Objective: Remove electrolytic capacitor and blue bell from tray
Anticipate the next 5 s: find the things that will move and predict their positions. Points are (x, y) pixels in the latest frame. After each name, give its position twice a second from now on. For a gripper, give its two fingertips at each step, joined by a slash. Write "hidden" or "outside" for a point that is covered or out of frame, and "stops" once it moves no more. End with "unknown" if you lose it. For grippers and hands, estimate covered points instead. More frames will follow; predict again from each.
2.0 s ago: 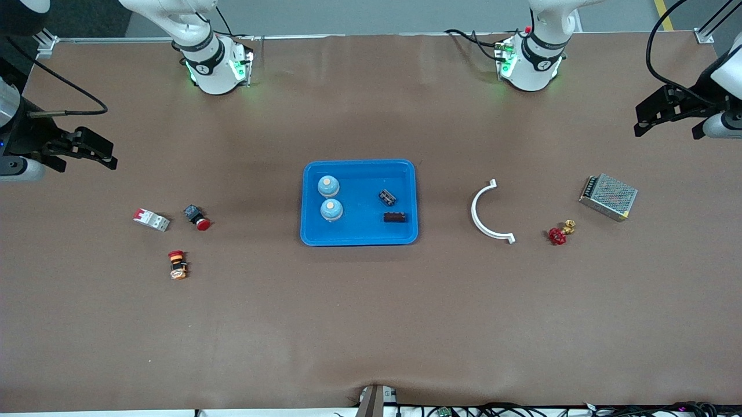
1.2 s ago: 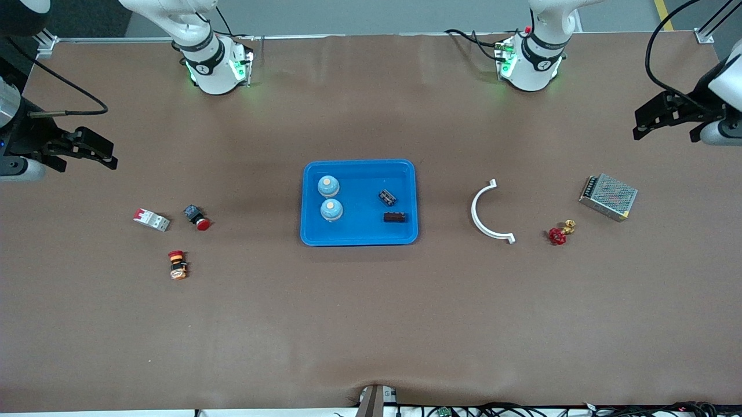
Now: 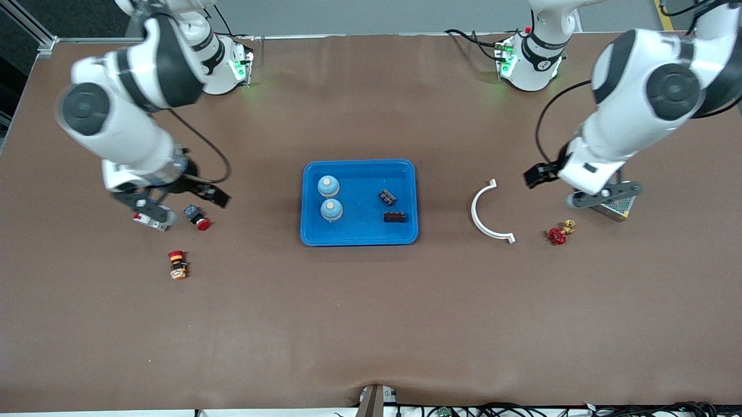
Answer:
light blue bell: (332, 210) (332, 210) (332, 210) (332, 210) (332, 210) (332, 210) (332, 210) (296, 219) (257, 231) hidden (145, 253)
long dark brown capacitor: (395, 217) (395, 217) (395, 217) (395, 217) (395, 217) (395, 217) (397, 219) (428, 233) (463, 248) (506, 261) (503, 264)
robot's left gripper: (528, 186)/(565, 177) (450, 196)/(479, 182) (410, 209)/(428, 190) (393, 219)/(403, 200) (392, 223)/(398, 206) (391, 221)/(396, 206) (393, 222)/(395, 214) (404, 237)/(408, 228) (464, 247)/(469, 238) (502, 258)/(508, 250) (498, 263)/(503, 255)
robot's right gripper: (196, 188)/(228, 204) (275, 202)/(299, 222) (308, 207)/(328, 227) (319, 202)/(340, 220) (322, 201)/(343, 220) (321, 203)/(341, 221) (329, 206)/(343, 218) (312, 203)/(331, 212) (243, 236)/(265, 237) (201, 251)/(223, 248) (154, 261)/(176, 254)

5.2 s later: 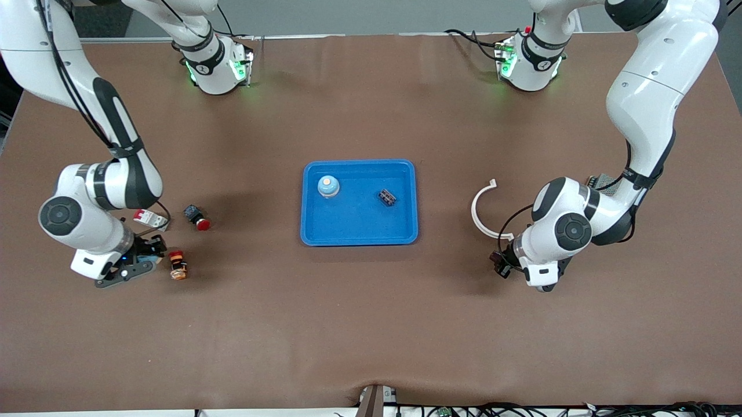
long dark brown capacitor: (502, 265) (478, 265) (500, 262) stops
short black capacitor: (387, 197) (387, 197) (387, 197) hidden hidden hidden hidden hidden hidden (512, 215) (509, 213)
robot's left gripper: (498, 266)/(505, 255) (471, 266)/(487, 240) (402, 221)/(419, 201) (383, 199)/(397, 184) (385, 202)/(395, 191) (388, 207)/(395, 199) (436, 219)/(444, 211) (500, 221)/(508, 213) (518, 216)/(526, 209) (511, 214)/(519, 208) (505, 223)/(524, 206)
robot's right gripper: (138, 263)/(160, 255) (124, 261)/(146, 253) (129, 261)/(150, 253) (126, 264)/(157, 252) (135, 247)/(168, 245) (184, 234)/(213, 244) (229, 214)/(256, 229) (275, 196)/(299, 212) (299, 190)/(320, 208) (313, 180)/(334, 197) (315, 179)/(336, 196)

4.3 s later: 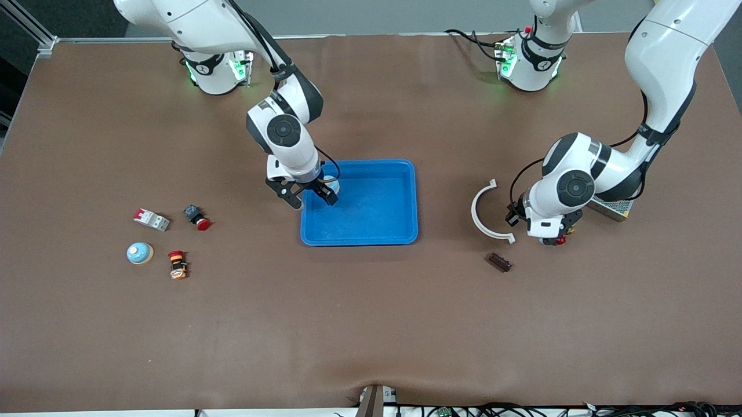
light blue bell: (328, 185) (328, 185) (328, 185) (328, 187) (307, 190) (281, 190) (245, 177) (209, 178) (176, 183) stops
robot's left gripper: (512, 214)/(520, 207) (506, 217)/(519, 206) (514, 234)/(537, 213) (546, 248)/(575, 227) (575, 250)/(613, 232) (592, 233)/(637, 220) (602, 198)/(651, 188) (623, 167)/(675, 163) (629, 159)/(681, 156) stops
robot's right gripper: (309, 184)/(330, 201) (315, 179)/(336, 196) (316, 180)/(337, 196) (322, 183)/(336, 194) (316, 185)/(332, 195) (269, 190)/(290, 195) (235, 175)/(256, 176) (203, 180)/(223, 178) (159, 187)/(179, 183) (153, 187)/(173, 183) (160, 190)/(179, 185)

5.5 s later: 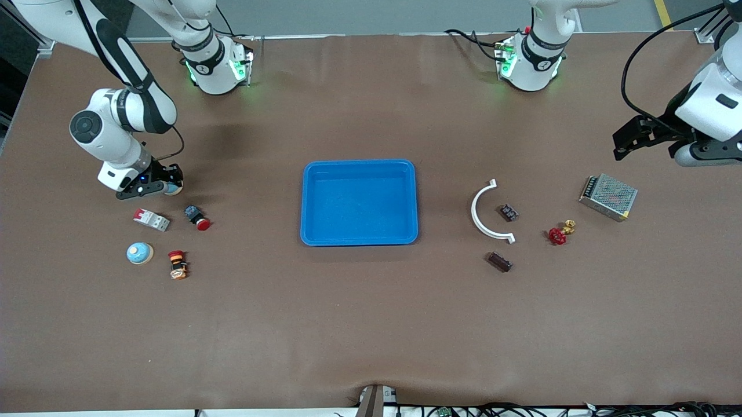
robot's left gripper: (617, 157)/(667, 154) (617, 146)/(668, 147) (615, 144)/(665, 145) (615, 144)/(665, 145) (614, 144)/(665, 145) (613, 144)/(663, 145) (612, 144)/(662, 146) (612, 144)/(662, 146) (615, 141)/(666, 143) stops
robot's right gripper: (160, 189)/(179, 184) (155, 188)/(174, 184) (153, 188)/(173, 183) (147, 187)/(175, 180) (128, 187)/(159, 181) (101, 190)/(137, 187) (80, 192)/(121, 194) (67, 190)/(109, 195) (66, 192)/(108, 198) (72, 196)/(113, 203) (76, 197)/(117, 203)

